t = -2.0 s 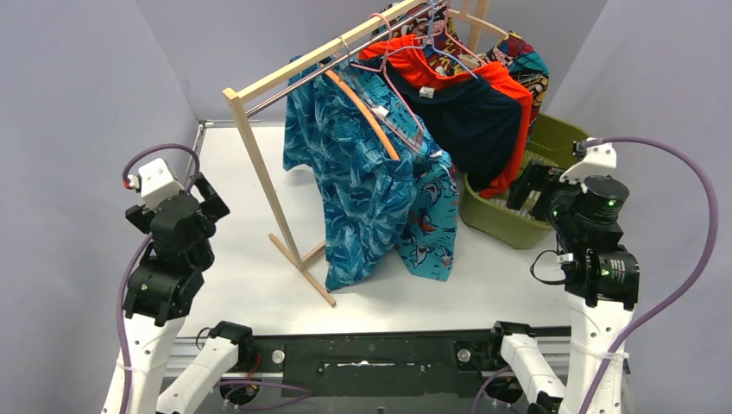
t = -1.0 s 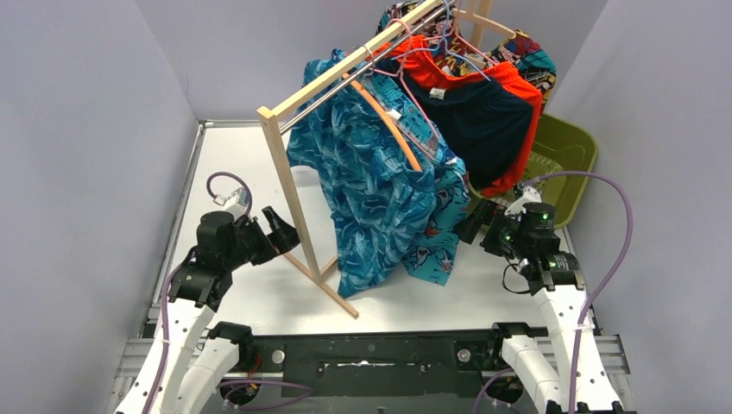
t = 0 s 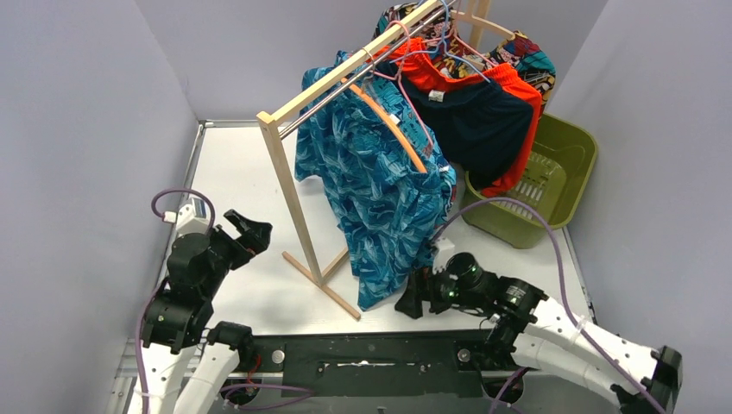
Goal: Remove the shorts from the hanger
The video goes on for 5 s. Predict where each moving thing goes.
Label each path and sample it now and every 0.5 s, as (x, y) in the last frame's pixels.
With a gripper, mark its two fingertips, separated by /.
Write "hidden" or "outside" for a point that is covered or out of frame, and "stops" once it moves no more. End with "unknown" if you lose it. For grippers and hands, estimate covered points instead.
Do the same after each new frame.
comic-print shorts: (485, 72) (485, 72) (484, 72) (480, 75) (477, 77) (475, 78) (475, 78) (473, 78) (469, 77) (462, 77) (453, 78)
light wooden hanger: (474, 18) (474, 18) (473, 18) (470, 17) (469, 14) (468, 13) (468, 13) (465, 12) (459, 9) (449, 9) (437, 12)
wooden clothes rack: (377, 144) (377, 144) (371, 139) (358, 126) (351, 114) (347, 106) (347, 106) (344, 101) (339, 88) (330, 81) (319, 87)
green laundry basket: (530, 181) (530, 181) (530, 181) (529, 181) (527, 180) (525, 180) (525, 180) (524, 179) (523, 178) (517, 176) (506, 178)
teal leaf-print shorts: (373, 178) (367, 175) (352, 160) (341, 145) (330, 141) (325, 140) (326, 140) (323, 136) (312, 126) (298, 120) (287, 122)
turquoise shark-print shorts: (412, 175) (416, 180) (413, 175) (395, 156) (379, 148) (370, 143) (372, 143) (369, 141) (360, 135) (349, 132) (339, 134)
navy shorts: (469, 126) (468, 126) (465, 125) (455, 122) (441, 117) (432, 114) (432, 114) (429, 113) (421, 109) (408, 107) (395, 109)
orange shorts: (479, 103) (479, 103) (477, 103) (469, 102) (461, 100) (456, 99) (456, 99) (454, 98) (448, 96) (439, 95) (428, 98)
robot's left gripper: (242, 238)/(269, 224) (235, 239)/(262, 224) (224, 241)/(251, 225) (212, 244)/(240, 226) (207, 242)/(236, 224) (260, 246)/(286, 232) (271, 261)/(301, 252) (255, 238)/(281, 225) (242, 210)/(265, 198) (229, 200)/(249, 187) (234, 211)/(246, 202)
robot's right gripper: (397, 306)/(419, 297) (368, 333)/(388, 319) (336, 333)/(349, 321) (310, 292)/(324, 283) (300, 281)/(317, 266) (344, 284)/(370, 266) (387, 251)/(420, 243) (407, 250)/(442, 244) (429, 250)/(465, 249) (481, 212)/(518, 224) (477, 195)/(509, 204)

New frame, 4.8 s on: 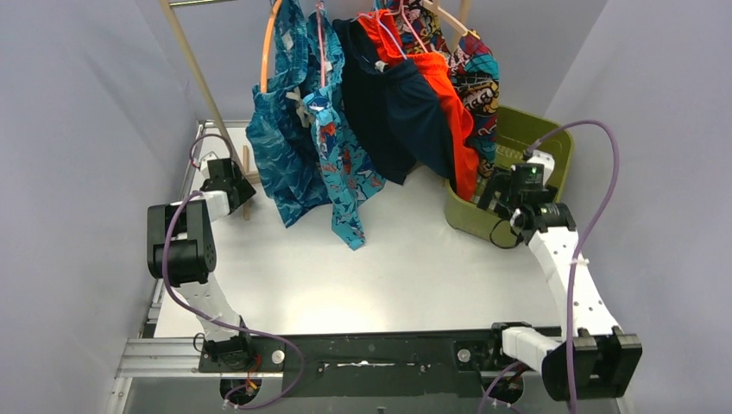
comic-print shorts: (453, 78) (453, 79) (450, 85) (450, 88) (450, 88) (444, 80) (431, 81) (425, 85) (426, 85) (419, 86) (415, 85)
green laundry basket: (509, 175) (501, 183) (494, 198) (495, 204) (495, 204) (495, 204) (495, 204) (495, 204) (488, 202) (477, 201) (473, 201)
turquoise shark-print shorts: (340, 133) (339, 136) (339, 137) (339, 137) (339, 137) (337, 135) (334, 133) (334, 133) (334, 133) (331, 133) (324, 133)
navy shorts: (396, 108) (393, 112) (387, 117) (388, 117) (388, 117) (383, 112) (376, 107) (377, 107) (377, 108) (366, 111) (350, 114)
orange shorts: (429, 96) (426, 102) (421, 111) (421, 113) (421, 113) (418, 114) (412, 117) (413, 118) (408, 116) (394, 116) (373, 115)
robot's left gripper: (232, 203)/(246, 193) (233, 224)/(245, 214) (218, 220)/(236, 203) (221, 207)/(241, 191) (231, 205)/(252, 194) (234, 207)/(256, 197) (236, 212)/(257, 202) stops
robot's right gripper: (487, 201)/(521, 213) (466, 205)/(496, 213) (478, 233)/(503, 244) (485, 209)/(515, 223) (461, 168)/(493, 167) (426, 149)/(434, 144) (388, 126)/(401, 117) (418, 160)/(445, 151) (412, 203)/(434, 191) (401, 176)/(401, 175) (361, 150)/(361, 149)

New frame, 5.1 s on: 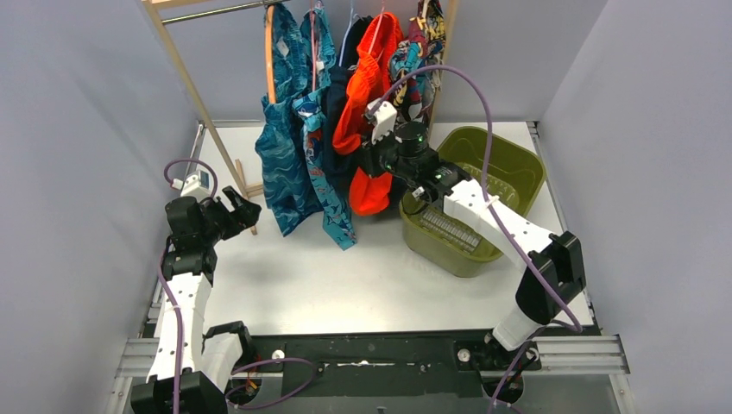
comic-print shorts: (415, 85) (415, 96) (417, 110) (417, 110) (418, 110) (422, 111) (426, 113) (429, 117) (430, 112) stops
green laundry basket: (472, 201) (484, 204) (506, 209) (512, 209) stops
navy shorts: (345, 114) (359, 120) stops
orange shorts: (367, 114) (384, 120) stops
robot's right gripper: (355, 156)/(356, 155) (400, 199)/(413, 194) (446, 203)/(467, 202) (445, 177)/(469, 176) (426, 94)/(460, 95) (397, 67)/(431, 70) (442, 75)/(457, 76) (447, 76)/(449, 75) (449, 59)/(451, 59) (442, 73)/(452, 72) (446, 85)/(450, 84)

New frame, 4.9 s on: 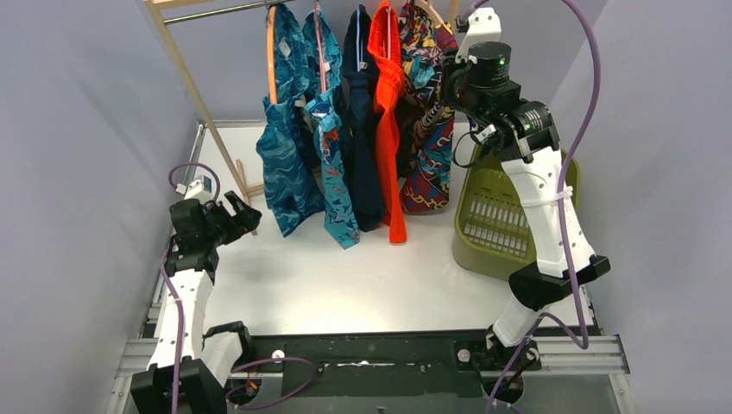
robot's right gripper: (444, 81)/(453, 80) (445, 85)/(447, 85) (455, 60)/(456, 59) (449, 86)/(460, 85) (439, 92)/(441, 91) (442, 86)/(444, 86) (458, 58)/(459, 57) (458, 67)/(460, 67) (465, 30)/(467, 30) (470, 17)/(472, 17) (475, 10)/(477, 10)

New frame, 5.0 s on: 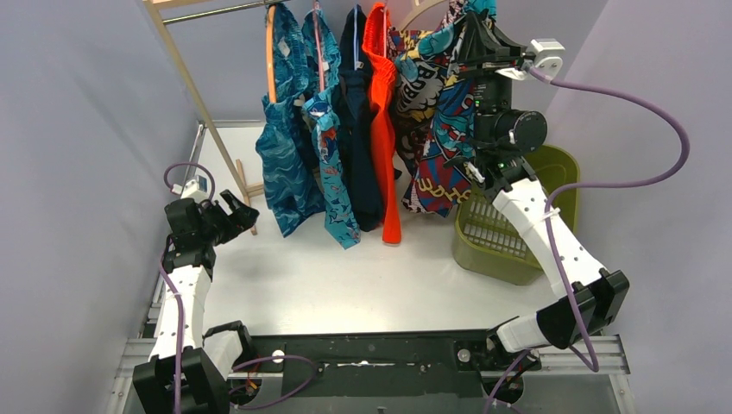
comic-print shorts: (438, 111) (439, 121) (439, 130) (440, 135) (447, 128) (454, 118) (456, 114) (457, 119) (460, 135) (439, 139) (436, 136)
light wooden hanger: (432, 3) (429, 13) (425, 23) (423, 31) (430, 28) (435, 26) (436, 25) (440, 25) (444, 28) (425, 32) (416, 30)
navy shorts: (359, 120) (358, 124) (360, 124) (364, 120) (364, 120) (365, 121) (365, 121) (368, 122) (375, 124) (368, 125) (368, 125)
orange shorts: (382, 121) (381, 126) (383, 125) (387, 115) (387, 114) (387, 114) (387, 114) (392, 113) (403, 116) (391, 111) (390, 107)
robot's right gripper: (475, 9)/(477, 9) outside (458, 75)/(460, 75) (431, 126)/(463, 121) (491, 75)/(542, 71) (516, 52)/(562, 43) (504, 48)/(522, 38) (486, 54)/(488, 53) (491, 52)/(493, 52) (457, 88)/(461, 86) (436, 87)/(444, 83)

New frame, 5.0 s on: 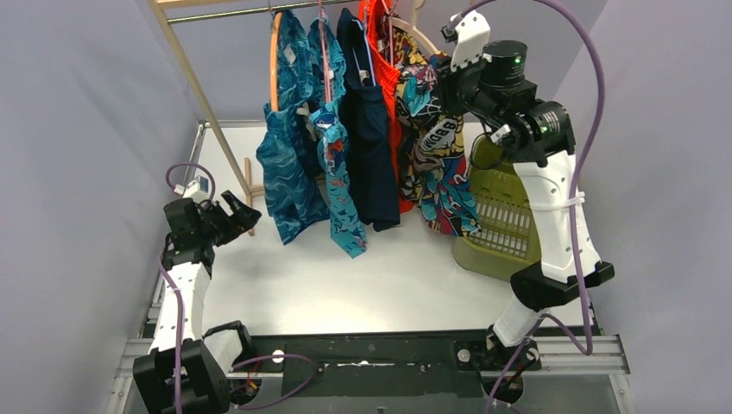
comic-print shorts: (436, 136) (439, 133) (448, 132) (453, 143) (454, 173) (444, 215) (426, 238) (398, 256) (375, 271) (365, 267) (324, 241)
light wooden hanger: (415, 30) (426, 25) (448, 17) (461, 34) (460, 93) (431, 163) (394, 194) (356, 205) (324, 214) (314, 206) (268, 176)
turquoise shark-print shorts: (335, 137) (336, 137) (337, 137) (337, 137) (336, 137) (336, 137) (331, 134) (326, 125) (321, 117) stops
navy shorts: (368, 125) (371, 125) (372, 125) (371, 126) (367, 128) (366, 128) (359, 124) (357, 117) stops
orange shorts: (390, 106) (393, 105) (401, 109) (404, 117) (399, 130) (396, 131) (384, 134) (383, 125) (382, 118) (383, 115) (385, 109)
robot's left gripper: (239, 223)/(258, 213) (239, 223)/(258, 213) (238, 223)/(258, 213) (238, 223)/(258, 213) (238, 222)/(257, 211) (253, 220)/(268, 211) (273, 210)/(286, 208) (313, 215)/(325, 222) (322, 209)/(332, 211) (314, 202)/(317, 202) (269, 173)/(273, 173)
robot's right gripper: (437, 88)/(442, 86) (448, 72)/(450, 72) (467, 44)/(469, 44) (488, 73)/(490, 73) (481, 157)/(483, 157) (465, 215)/(466, 214) (445, 249)/(446, 248) (394, 243)/(395, 242) (385, 242)/(386, 241) (384, 236)/(399, 223) (382, 202)/(406, 187)

